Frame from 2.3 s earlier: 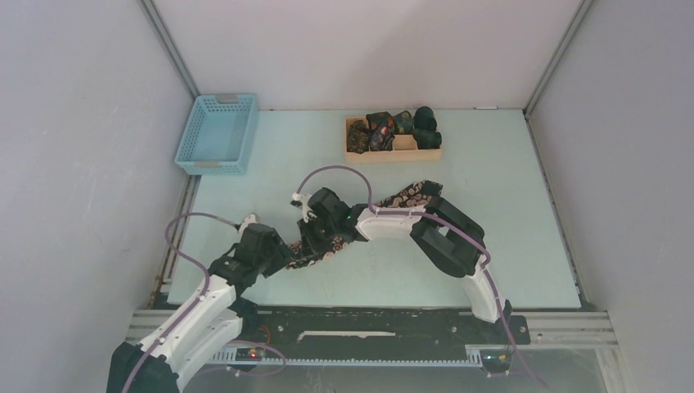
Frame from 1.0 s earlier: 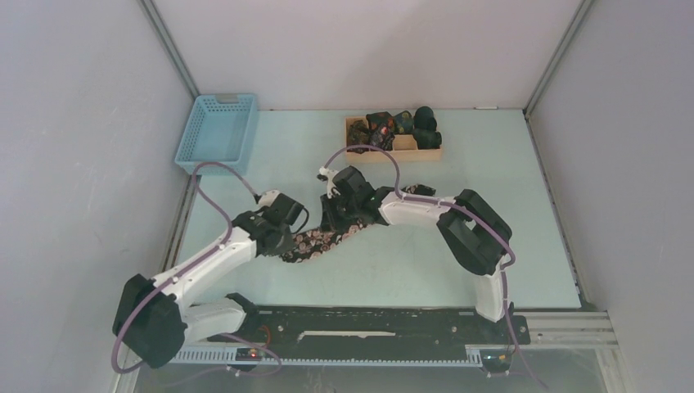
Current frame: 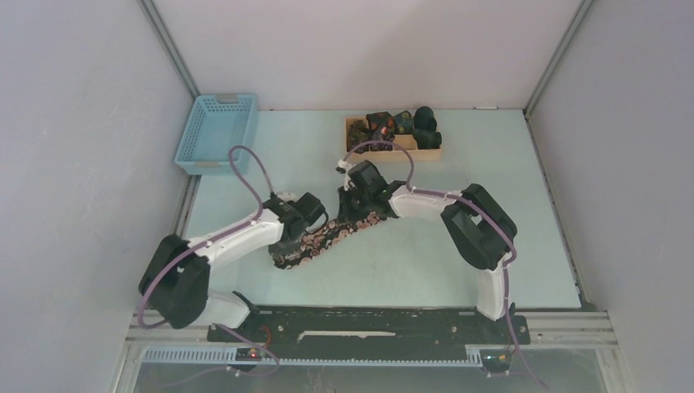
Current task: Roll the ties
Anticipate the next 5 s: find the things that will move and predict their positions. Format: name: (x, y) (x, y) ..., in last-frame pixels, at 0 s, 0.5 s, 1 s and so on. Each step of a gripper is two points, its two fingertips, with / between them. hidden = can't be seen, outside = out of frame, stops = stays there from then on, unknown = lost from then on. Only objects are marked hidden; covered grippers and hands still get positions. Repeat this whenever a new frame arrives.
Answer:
dark floral tie: (345, 228) (345, 228) (345, 228) (345, 228) (345, 228) (345, 228) (344, 228) (343, 227) (356, 225) (375, 223) (384, 226)
robot's left gripper: (276, 252)/(278, 252) (285, 252)/(287, 252) (293, 252)/(296, 253) (295, 250)/(306, 253) (295, 238)/(314, 241) (294, 244)/(310, 247) (290, 248)/(290, 248) (275, 244)/(275, 244) (287, 244)/(287, 244) (315, 234)/(315, 234) (331, 233)/(331, 233)
robot's right gripper: (338, 221)/(338, 221) (359, 212)/(359, 212) (365, 210)/(365, 210) (365, 209)/(365, 209) (357, 209)/(357, 209) (357, 209)/(357, 209) (356, 210)/(356, 210) (329, 231)/(334, 227) (335, 222)/(341, 219) (361, 213)/(367, 213) (396, 213)/(403, 213)

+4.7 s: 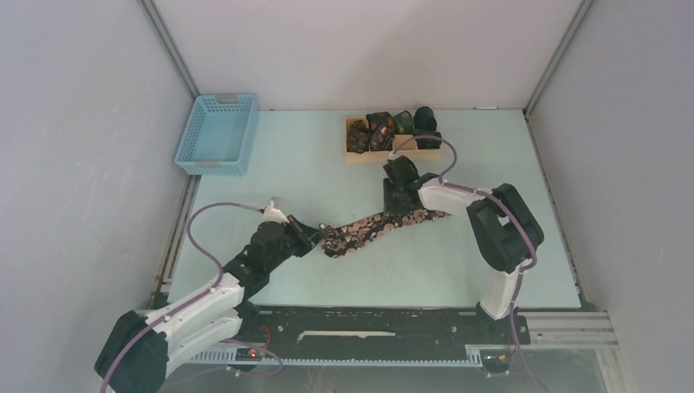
robot's left gripper: (326, 232)/(326, 232) (321, 239)/(326, 234) (295, 232)/(315, 223) (321, 231)/(344, 233) (320, 240)/(340, 246) (305, 242)/(320, 244) (263, 256)/(278, 247) (286, 233)/(306, 230) (300, 248)/(316, 249) (262, 261)/(280, 249) (259, 255)/(276, 245)
robot's right gripper: (386, 212)/(393, 212) (396, 213)/(403, 213) (395, 218)/(402, 217) (399, 226)/(407, 225) (401, 229)/(409, 228) (398, 228)/(405, 228) (395, 228)/(402, 228) (371, 232)/(378, 229) (376, 230)/(383, 228) (379, 218)/(386, 217) (348, 244)/(361, 236)

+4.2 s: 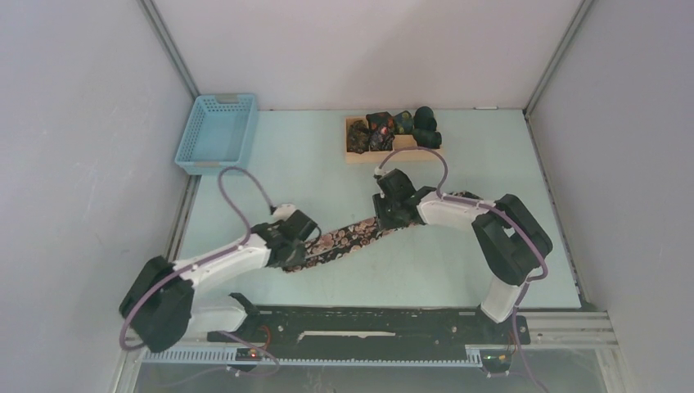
robot's left gripper: (280, 259)/(295, 257) (259, 255)/(277, 243) (259, 252)/(276, 242) (253, 246)/(270, 236) (244, 242)/(261, 231) (243, 242)/(261, 231) (244, 243)/(263, 230) (263, 245)/(287, 235) (289, 241)/(310, 236) (292, 239)/(313, 235) (298, 240)/(319, 238)
robot's right gripper: (379, 227)/(386, 225) (373, 216)/(380, 215) (340, 252)/(354, 242) (321, 261)/(332, 251) (328, 255)/(328, 255) (328, 243)/(328, 243) (330, 239)/(332, 238) (339, 235)/(348, 229) (374, 222)/(383, 220) (396, 215)/(405, 214) (410, 214)/(418, 214)

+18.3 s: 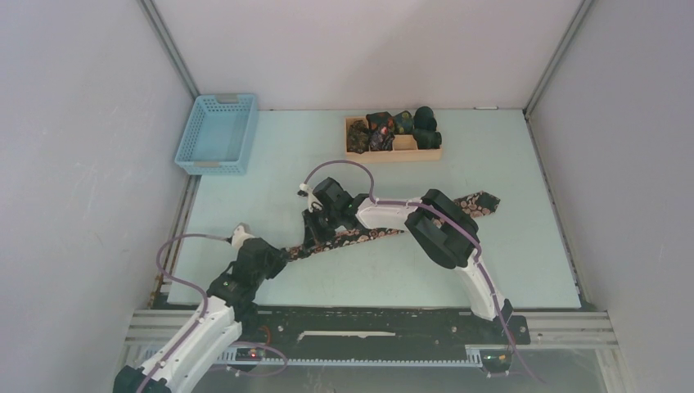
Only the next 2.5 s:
robot's left gripper: (286, 256)/(287, 255) (283, 252)/(283, 252) (277, 247)/(277, 247) (276, 247)/(276, 247) (277, 245)/(277, 245) (289, 238)/(289, 238)
robot's right gripper: (305, 249)/(305, 249) (296, 236)/(296, 236) (293, 247)/(293, 247) (293, 250)/(293, 250) (294, 247)/(294, 247) (298, 241)/(298, 241)

